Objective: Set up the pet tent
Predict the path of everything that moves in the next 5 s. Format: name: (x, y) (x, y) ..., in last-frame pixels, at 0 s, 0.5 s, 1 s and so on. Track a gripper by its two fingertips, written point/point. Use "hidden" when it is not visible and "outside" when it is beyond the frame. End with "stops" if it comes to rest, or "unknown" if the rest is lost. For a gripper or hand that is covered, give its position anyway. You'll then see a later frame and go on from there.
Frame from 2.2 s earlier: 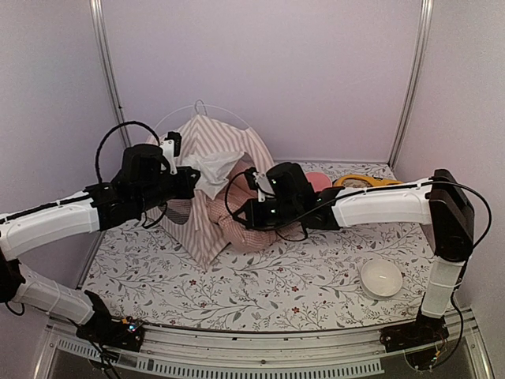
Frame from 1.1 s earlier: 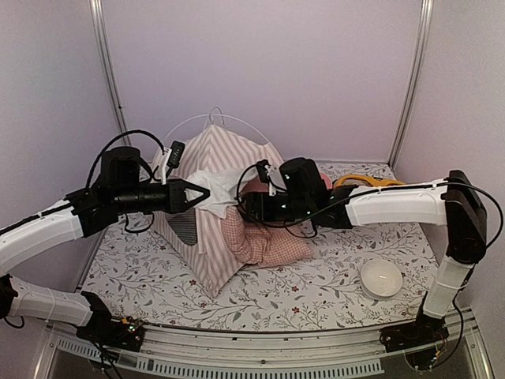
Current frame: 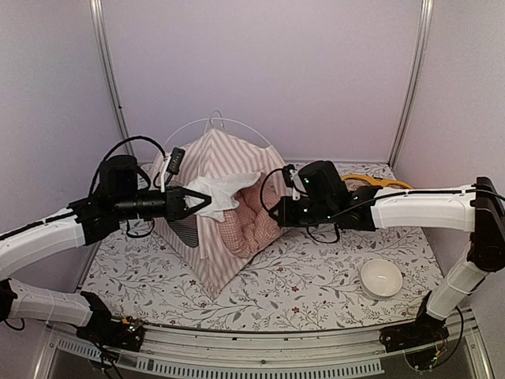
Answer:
pink striped pet tent: (216, 203) (212, 211) (207, 212) (202, 212) (209, 212) (213, 211) (216, 207) (218, 203) (219, 204) (223, 209) (221, 208)
pink checkered cushion: (249, 221) (241, 227) (238, 230) (235, 231) (242, 228) (242, 227) (240, 227) (241, 220) (241, 225) (244, 235) (242, 233)
robot's left gripper: (210, 200)/(210, 201) (210, 205)/(210, 205) (208, 206)/(208, 206) (211, 202)/(210, 202) (205, 204)/(205, 204) (208, 205)/(208, 205) (215, 200)/(214, 201) (206, 190)/(206, 190) (202, 189)/(201, 189) (197, 190)/(196, 190) (203, 196)/(202, 196)
robot's right gripper: (271, 213)/(271, 213) (261, 206)/(261, 206) (254, 217)/(258, 217) (247, 224)/(256, 225) (256, 199)/(281, 202) (238, 230)/(246, 228) (206, 264)/(212, 262) (216, 253)/(238, 246) (231, 213)/(249, 207) (234, 201)/(256, 192) (216, 223)/(238, 213)

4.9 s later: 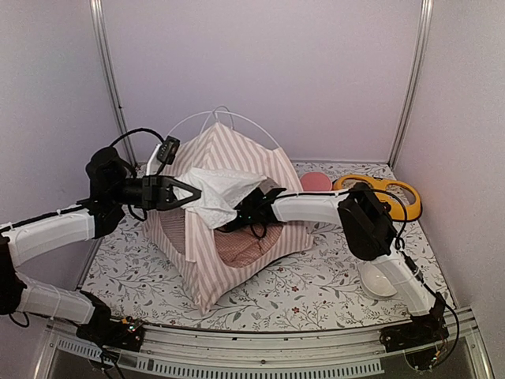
pink striped pet tent: (222, 211) (220, 198) (205, 176) (208, 176) (211, 177) (187, 175) (185, 184) stops
pink checkered cushion: (243, 238) (240, 220) (218, 190) (215, 188) (212, 187) (189, 182) (186, 194) stops
robot's left gripper: (201, 194)/(200, 194) (195, 178)/(195, 178) (170, 163)/(171, 162) (181, 144)/(181, 144) (163, 142)/(164, 142) (143, 143)/(147, 143) (134, 139)/(140, 138) (173, 182)/(177, 185) (178, 189)/(170, 197) (167, 208)/(168, 209) (154, 190)/(154, 190)
robot's right gripper: (222, 223)/(242, 214) (208, 217)/(233, 203) (208, 216)/(233, 204) (220, 206)/(246, 196) (225, 186)/(248, 176) (237, 178)/(261, 172) (241, 193)/(264, 187) (239, 199)/(263, 194) (238, 208)/(260, 203) (225, 229)/(246, 223) (190, 242)/(205, 237)

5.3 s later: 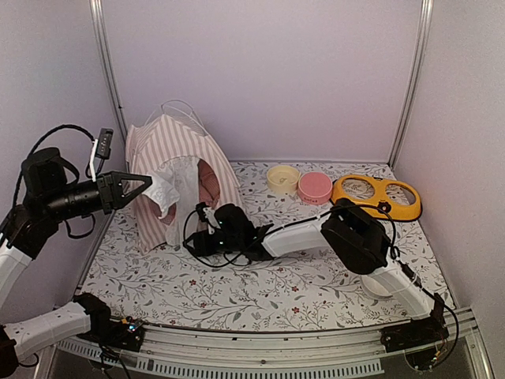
pink striped pet tent: (182, 185) (182, 185) (184, 185) (183, 185) (182, 185) (182, 184) (174, 180) (172, 177) (171, 173) stops
pink checkered cushion: (187, 195) (187, 195) (187, 195) (187, 195) (187, 195) (187, 195) (180, 192) (177, 188) (175, 185) stops
robot's left gripper: (152, 180)/(152, 180) (153, 178)/(153, 178) (162, 227)/(162, 227) (158, 270)/(166, 263) (157, 246)/(166, 239) (190, 247)/(197, 245) (183, 229)/(190, 227) (181, 212)/(190, 208) (202, 221)/(209, 220) (206, 233)/(215, 232) (193, 221)/(204, 220)
robot's right gripper: (184, 245)/(197, 242) (204, 237)/(204, 237) (241, 185)/(241, 185) (218, 253)/(219, 253) (211, 276)/(227, 264) (260, 208)/(284, 204) (281, 208)/(305, 208) (309, 193)/(334, 199) (335, 188)/(359, 197) (344, 187)/(366, 197) (337, 189)/(354, 193)

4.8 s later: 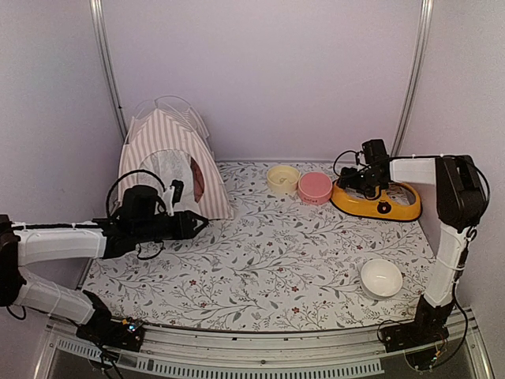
yellow double bowl holder: (376, 198) (374, 201) (349, 236) (297, 258) (287, 258) stops
robot's left gripper: (197, 223)/(208, 222) (193, 222)/(204, 221) (195, 221)/(207, 220) (196, 220)/(207, 219) (198, 221)/(209, 220) (201, 219)/(212, 218) (199, 219)/(210, 218) (197, 218)/(208, 217) (196, 217)/(208, 216) (199, 217)/(210, 216) (203, 215)/(213, 213)
robot's right gripper: (338, 183)/(358, 190) (341, 199)/(352, 201) (303, 240)/(315, 240) (226, 244)/(243, 246) (261, 201)/(281, 207) (320, 180)/(340, 191) (321, 191)/(336, 205) (318, 179)/(328, 194) (321, 189)/(324, 196) (331, 176)/(335, 183) (321, 187)/(329, 190)

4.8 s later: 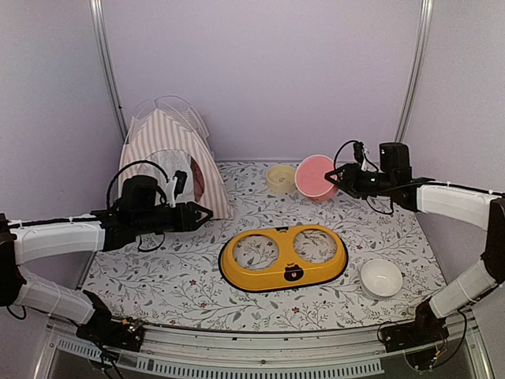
pink pet bowl: (317, 178) (314, 216) (315, 228) (316, 239) (314, 243) stops
cream pet bowl: (282, 178) (282, 178) (282, 178) (282, 178) (282, 178) (282, 178) (282, 178) (282, 179) (282, 180) (290, 195) (288, 212)
robot's right gripper: (326, 177)/(332, 182) (320, 213)/(331, 213) (317, 231)/(330, 228) (313, 238)/(325, 233) (296, 233)/(316, 225) (290, 229)/(314, 221) (288, 189)/(311, 190) (277, 175)/(294, 176) (272, 181)/(286, 181) (269, 197)/(283, 196) (265, 217)/(273, 215)

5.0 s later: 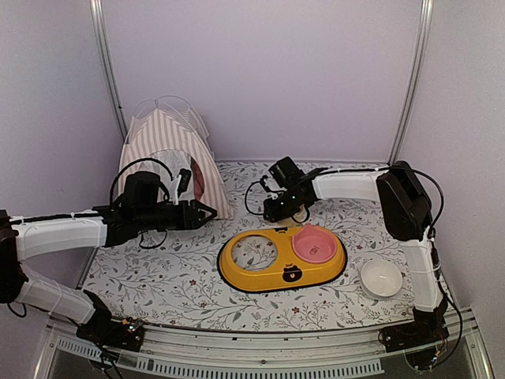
yellow double bowl holder: (282, 258) (282, 260) (282, 260) (282, 260) (282, 260) (282, 260) (282, 260) (282, 260) (282, 260) (281, 251) (281, 240)
pink pet bowl: (314, 244) (314, 244) (314, 244) (314, 244) (314, 244) (314, 244) (314, 244) (314, 244) (314, 244) (313, 235) (311, 224)
cream pet bowl: (288, 213) (290, 213) (284, 204) (270, 229) (260, 247) (257, 253) (255, 253) (254, 253) (253, 253) (254, 245) (256, 235)
robot's right gripper: (266, 217)/(273, 215) (272, 213)/(274, 212) (264, 204)/(265, 203) (246, 228)/(247, 227) (237, 249)/(238, 248) (235, 256)/(240, 253) (230, 258)/(242, 250) (252, 279)/(267, 271) (255, 292)/(281, 284) (260, 284)/(291, 279) (262, 260)/(292, 262)

